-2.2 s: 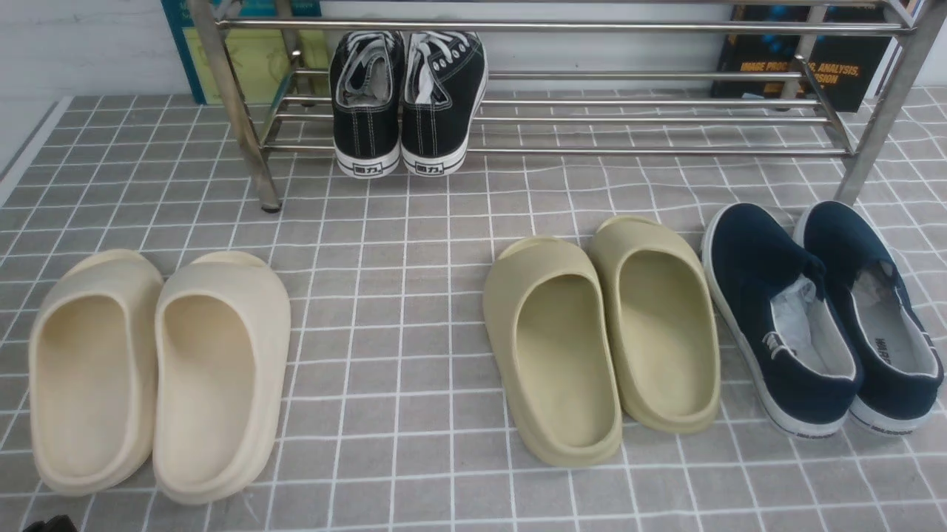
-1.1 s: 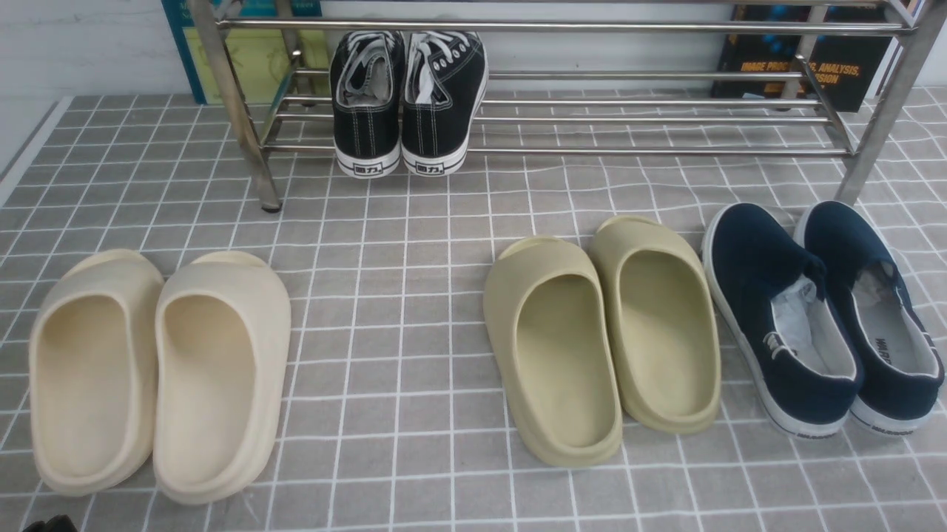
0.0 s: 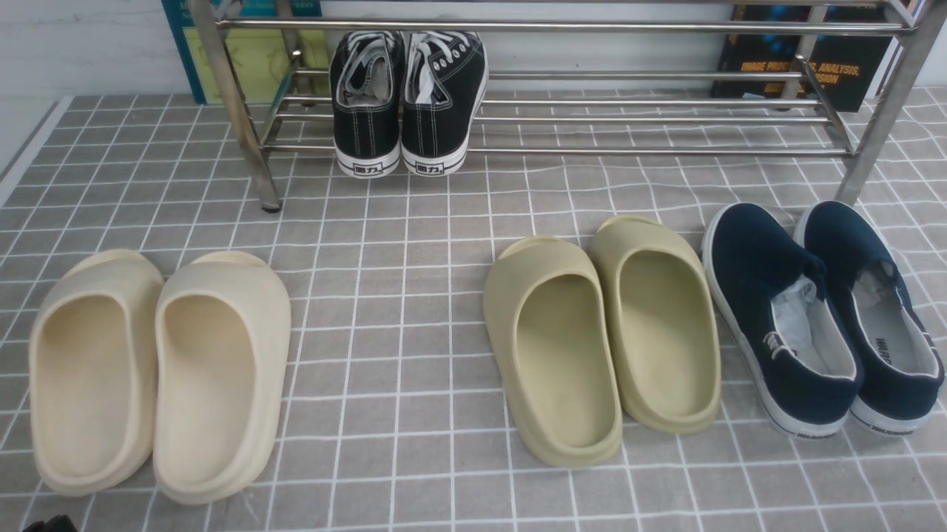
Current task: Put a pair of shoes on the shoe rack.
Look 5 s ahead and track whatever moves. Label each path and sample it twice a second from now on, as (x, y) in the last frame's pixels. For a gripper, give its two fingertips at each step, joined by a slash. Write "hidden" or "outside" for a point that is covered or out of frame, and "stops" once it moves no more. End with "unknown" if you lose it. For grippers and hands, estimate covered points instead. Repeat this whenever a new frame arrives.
navy slip-on shoe: (781, 316) (781, 316) (781, 316) (781, 316) (781, 316) (788, 308) (806, 289) (824, 270) (772, 195) (712, 141) (658, 111)
robot's right gripper: outside outside outside outside outside (868, 323)/(873, 320) (762, 399)/(802, 381) (816, 367)/(822, 364) (786, 224)/(792, 221) (702, 193)/(707, 190) (662, 172)/(666, 169)

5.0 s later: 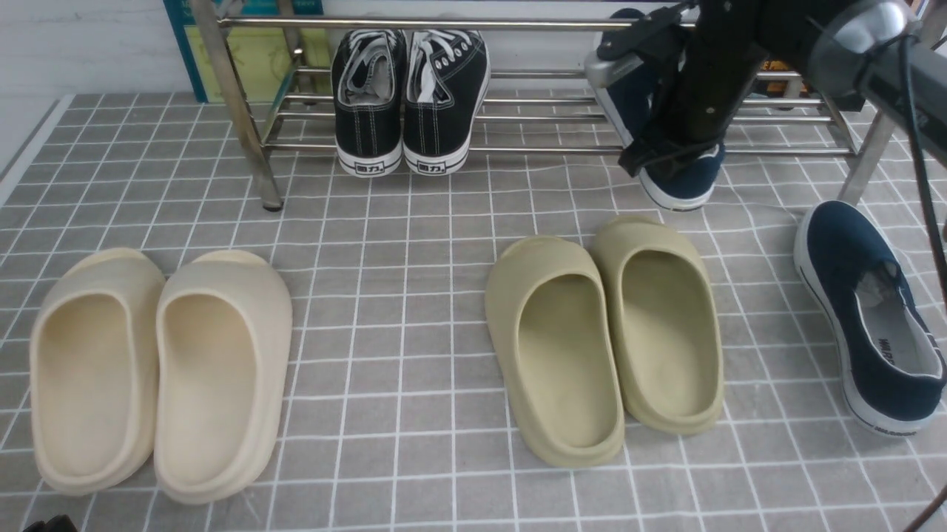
navy slip-on shoe: (658, 111) (647, 100) (639, 109) (639, 109) (634, 107) (629, 105) stops
navy slip-on shoe: (870, 315) (870, 315) (870, 315) (870, 315) (870, 315) (870, 315) (870, 315) (870, 315) (870, 315) (867, 284) (863, 229)
robot's right gripper: (662, 172)/(666, 169) (649, 159)/(658, 153) (681, 114)/(714, 96) (707, 176)/(707, 176) (659, 163)/(659, 163) (654, 161)/(656, 160) (772, 90)/(809, 73) (895, 352)/(941, 343) (857, 382)/(898, 374) (899, 356)/(905, 355) (853, 296)/(857, 295)

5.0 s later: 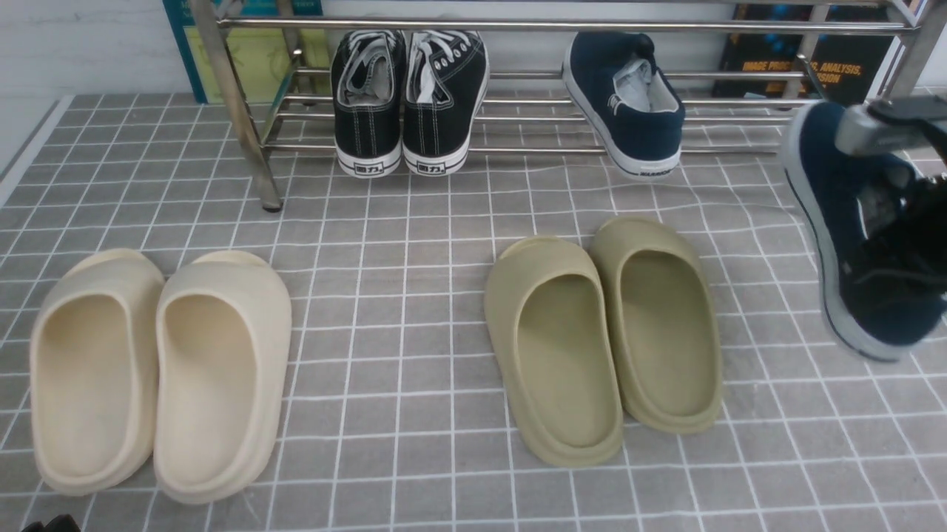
navy slip-on shoe: (863, 229) (822, 188) (782, 147) (741, 106) (729, 101) (719, 104) (716, 110) (711, 100) (702, 90) stops
robot's right gripper: (853, 296)/(857, 295) (799, 235)/(803, 234) (741, 172)/(744, 171) (716, 159)/(719, 157) (721, 154)/(724, 152) (718, 137)/(752, 124) (798, 61)/(821, 55) (754, 196)/(755, 196) (735, 164)/(736, 164) (893, 30)/(894, 29) outside

